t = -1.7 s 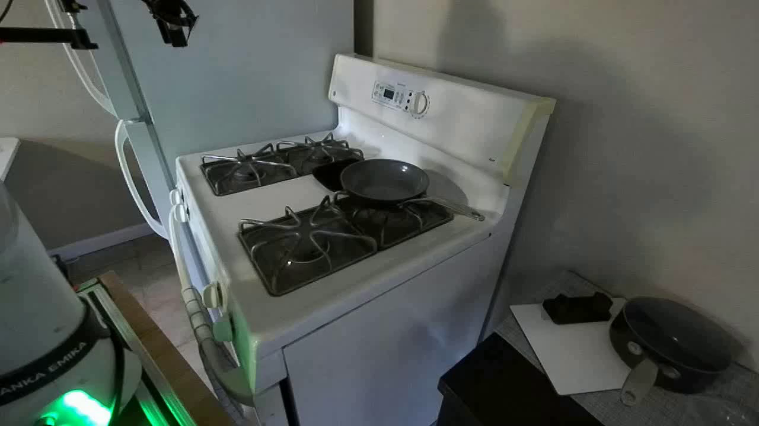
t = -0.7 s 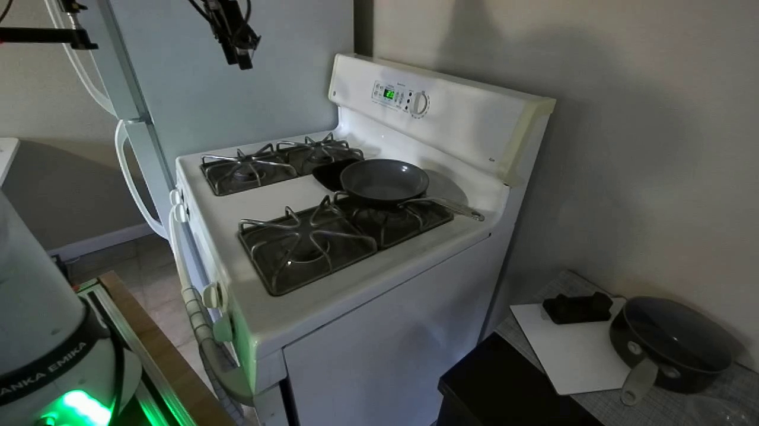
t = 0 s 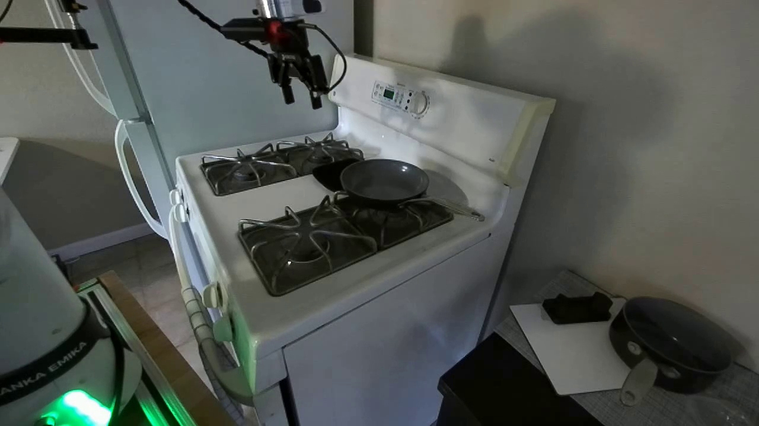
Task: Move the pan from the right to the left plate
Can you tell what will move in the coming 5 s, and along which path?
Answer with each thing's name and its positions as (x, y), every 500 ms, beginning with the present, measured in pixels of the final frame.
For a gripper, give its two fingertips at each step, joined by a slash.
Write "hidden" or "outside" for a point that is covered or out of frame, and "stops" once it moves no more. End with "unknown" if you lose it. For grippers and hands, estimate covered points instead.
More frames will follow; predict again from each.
gray frying pan: (391, 185) (391, 185) (391, 185) (391, 185) (391, 185) (391, 184) (393, 181) (393, 179) (385, 175) (379, 172) (375, 169)
gripper: (319, 109)/(293, 105) (345, 117)/(319, 113) (359, 141)/(334, 136) (367, 157)/(343, 152) (373, 164)/(350, 158) (366, 171)/(357, 168) (365, 170)/(364, 169) (365, 166)/(364, 166) (357, 163)/(356, 162) (352, 159)/(351, 159) (350, 157)/(349, 156)

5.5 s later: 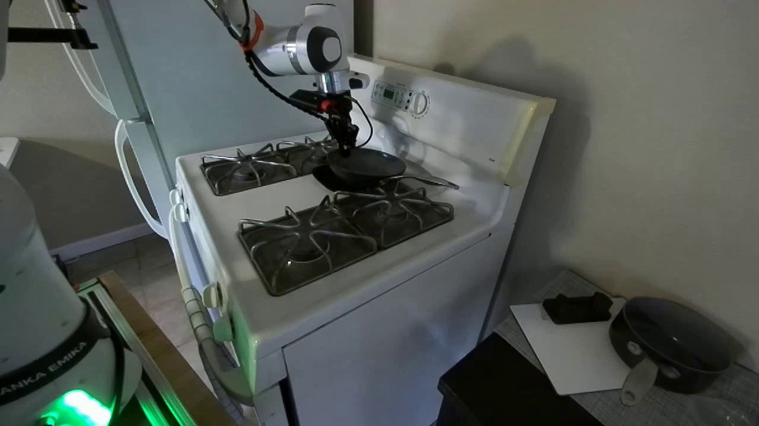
gray frying pan: (372, 168) (371, 167) (371, 166) (369, 165) (365, 164) (360, 163) (358, 162) (352, 159) (343, 154) (333, 149) (325, 144)
gripper: (347, 156)/(346, 156) (346, 155)/(346, 155) (346, 154)/(345, 154) (344, 152)/(343, 152) (341, 151)/(341, 150) (335, 148)/(335, 148) (334, 148)/(333, 148) (329, 141)/(328, 140) (320, 135)/(320, 135) (309, 127)/(308, 127) (306, 127)/(306, 127)

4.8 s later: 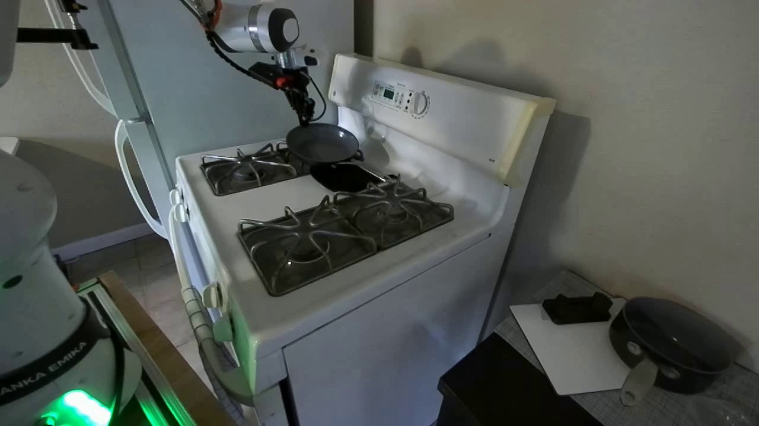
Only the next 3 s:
gripper: (306, 126)/(306, 126) (304, 129)/(303, 128) (300, 128)/(299, 128) (302, 128)/(302, 128) (305, 129)/(299, 126) (314, 110)/(297, 102) (326, 99)/(308, 94)

